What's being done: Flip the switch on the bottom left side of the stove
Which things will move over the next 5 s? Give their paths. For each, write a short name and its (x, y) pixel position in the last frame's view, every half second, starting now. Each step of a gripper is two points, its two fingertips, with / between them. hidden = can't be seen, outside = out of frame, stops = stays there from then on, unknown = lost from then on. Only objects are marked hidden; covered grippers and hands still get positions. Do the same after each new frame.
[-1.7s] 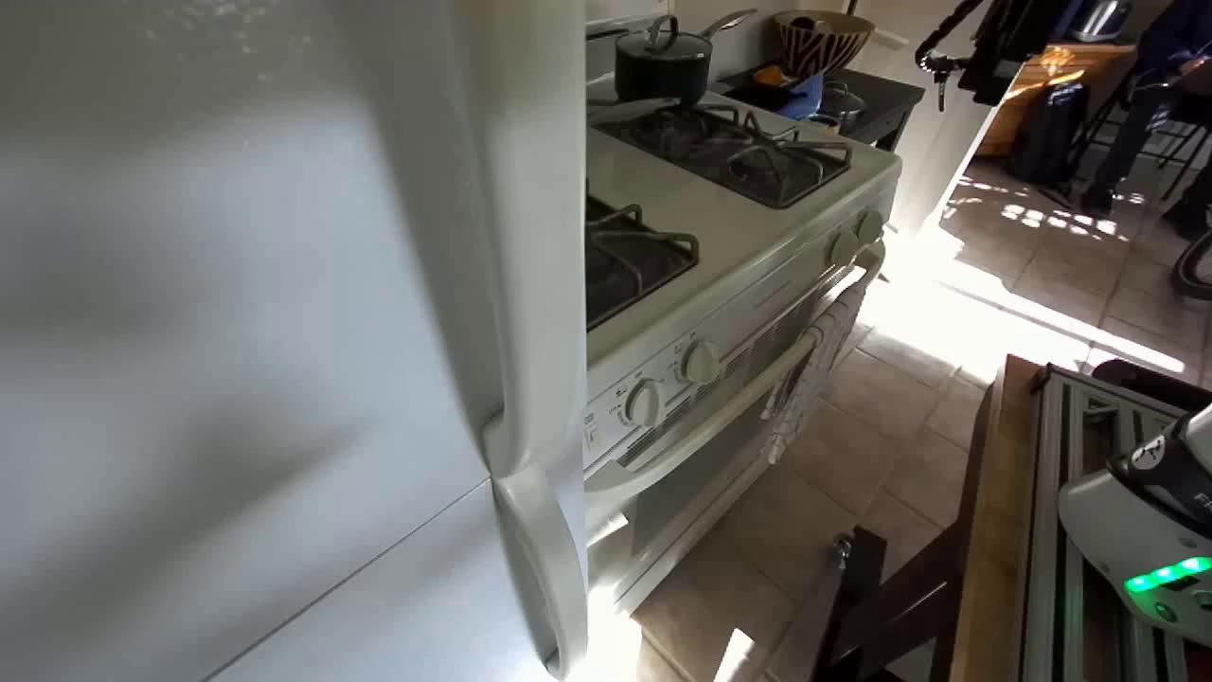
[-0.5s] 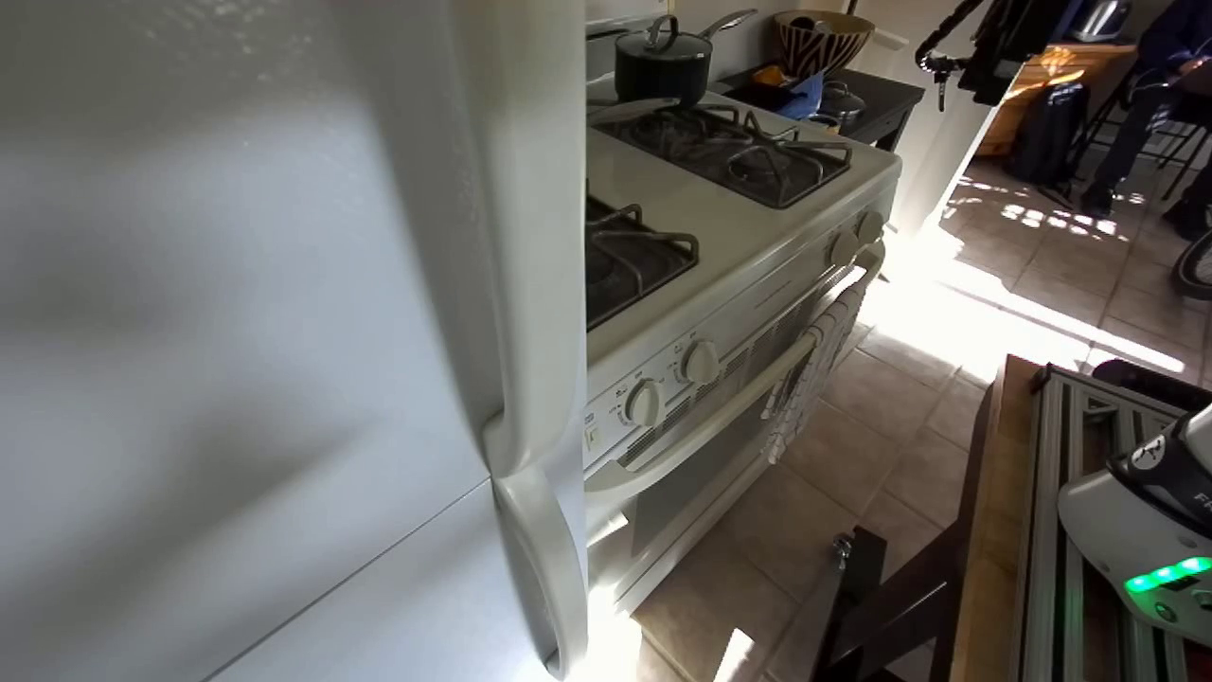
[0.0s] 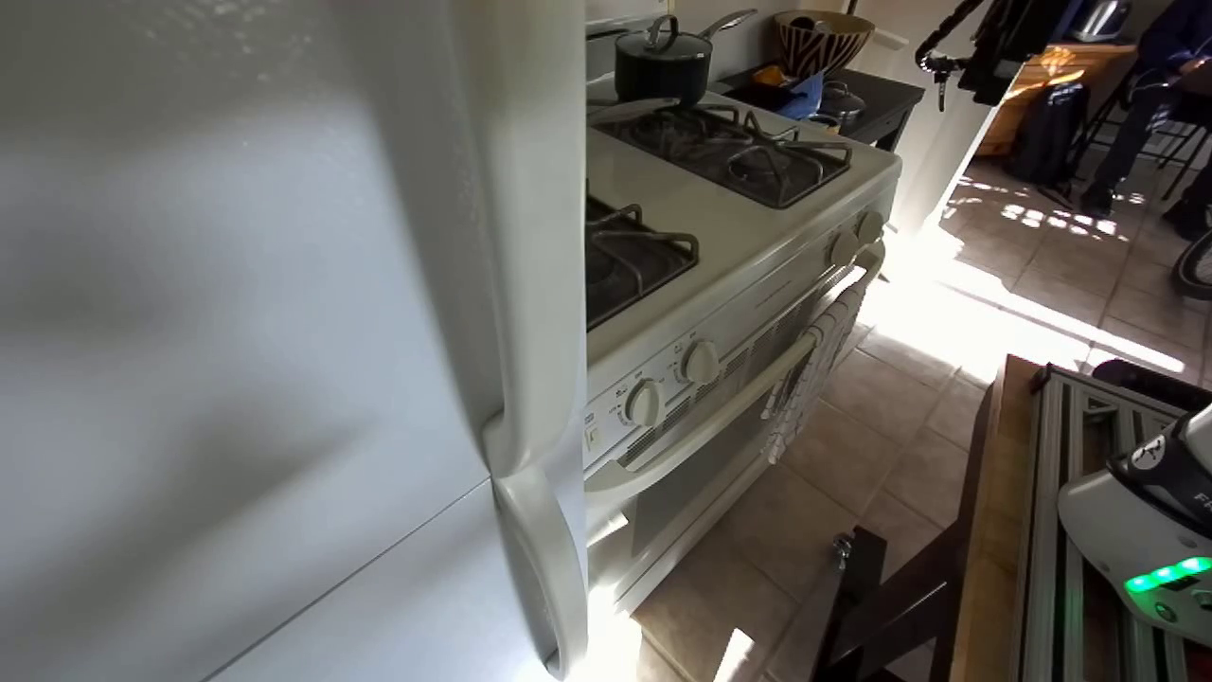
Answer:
gripper: (968, 89)/(984, 104) (970, 109)/(989, 128) (970, 115)/(989, 136) (975, 175)/(993, 212) (896, 178)/(903, 228) (890, 205)/(901, 268) (890, 207)/(899, 271) (862, 243)/(841, 304) (815, 292)/(777, 356) (759, 340)/(722, 411) (745, 356)/(710, 428)

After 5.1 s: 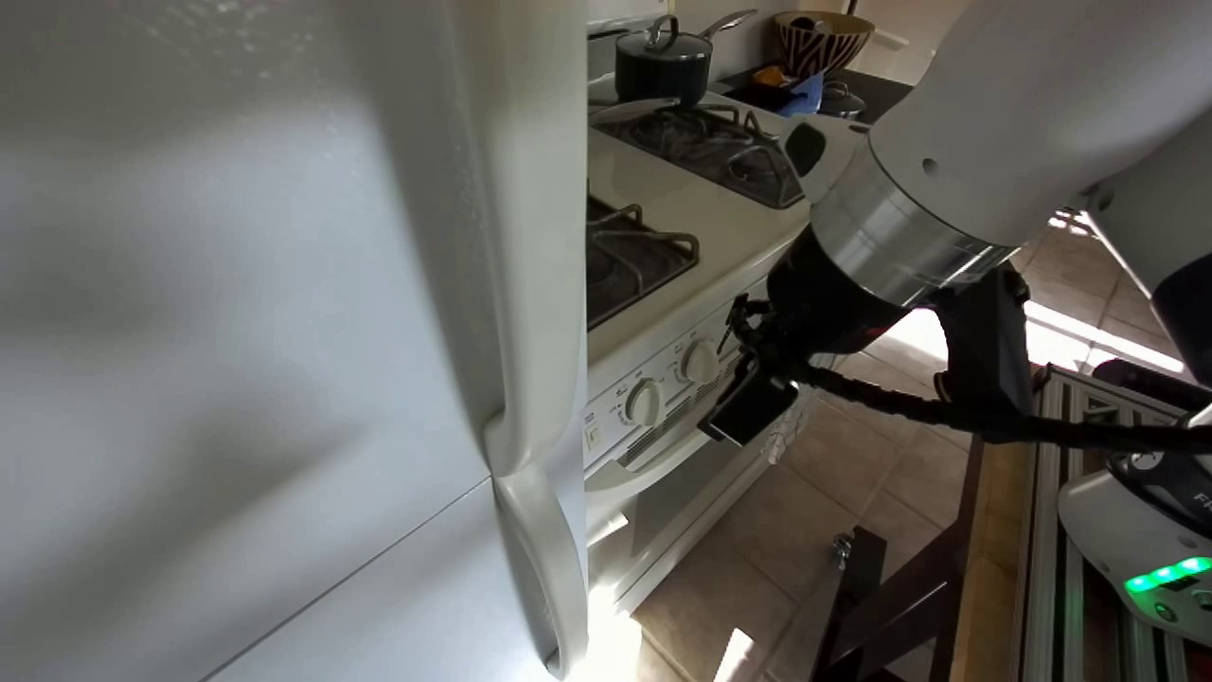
gripper: (745, 356)/(710, 428) (734, 368)/(699, 436) (711, 386)/(681, 455) (704, 405)/(685, 447) (685, 431)/(684, 433) (669, 419)/(669, 420) (669, 420)/(668, 421) (670, 418)/(670, 419) (668, 410)/(668, 411) (664, 418)/(663, 419) (639, 430)/(639, 431)

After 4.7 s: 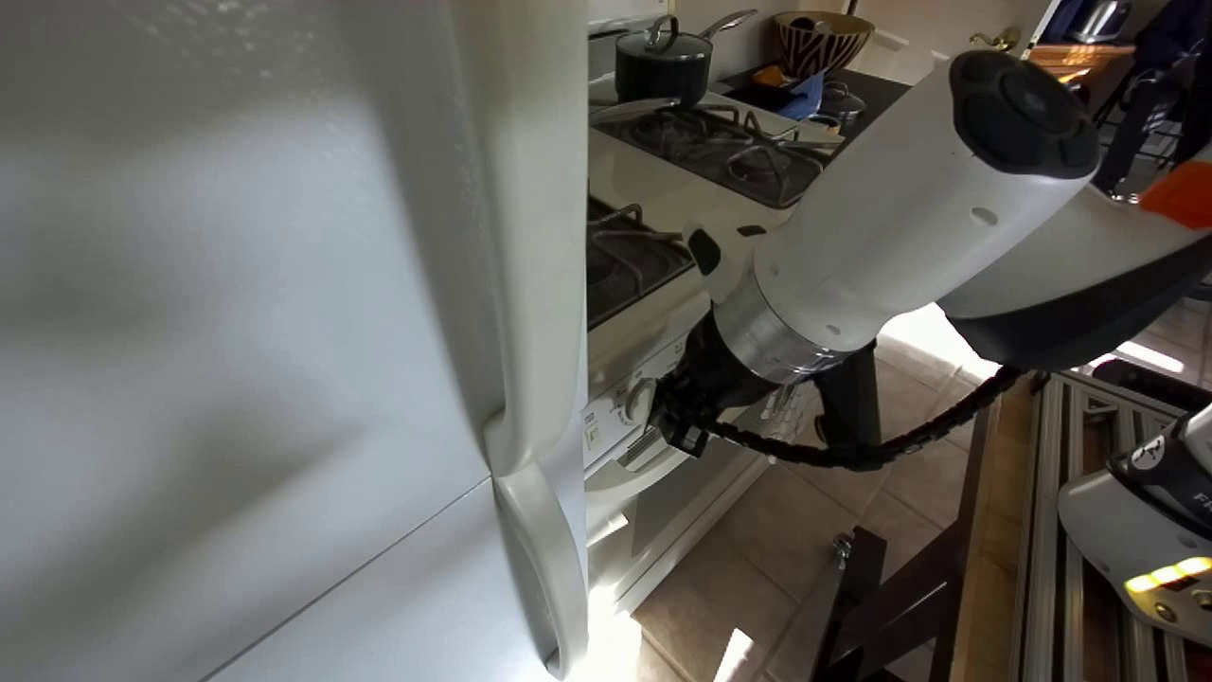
gripper: (658, 421)/(657, 422) (629, 437)/(629, 438) (608, 481)/(607, 482) (605, 483)/(605, 483) (604, 475)/(602, 490) (602, 458)/(598, 489) (604, 452)/(604, 453) (612, 433)/(612, 434) (627, 452)/(627, 453) (614, 458)/(614, 459) (613, 451)/(612, 451)

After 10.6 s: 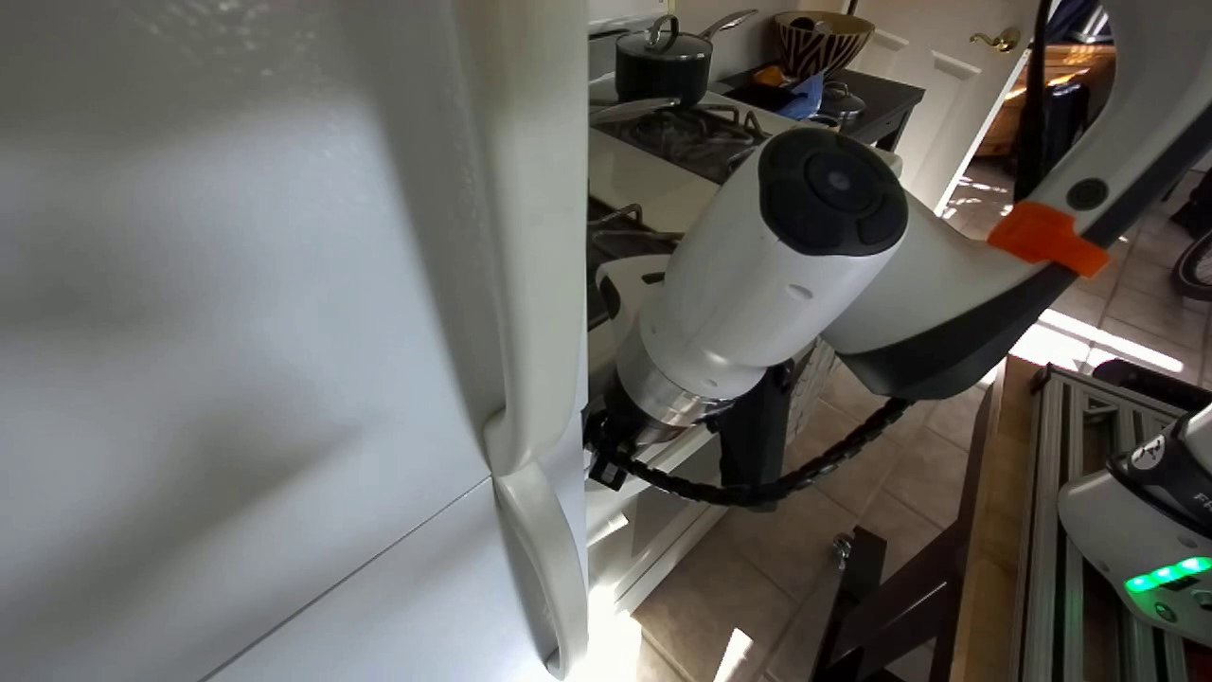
gripper: (601, 450)/(601, 451) (604, 446)/(603, 447) (604, 446)/(603, 447) (603, 446)/(603, 447) (597, 441)/(597, 442) (591, 430)/(591, 431) (597, 423)/(590, 437) (621, 410)/(613, 423) (637, 393)/(629, 406) (641, 381)/(633, 394) (654, 369)/(646, 382)

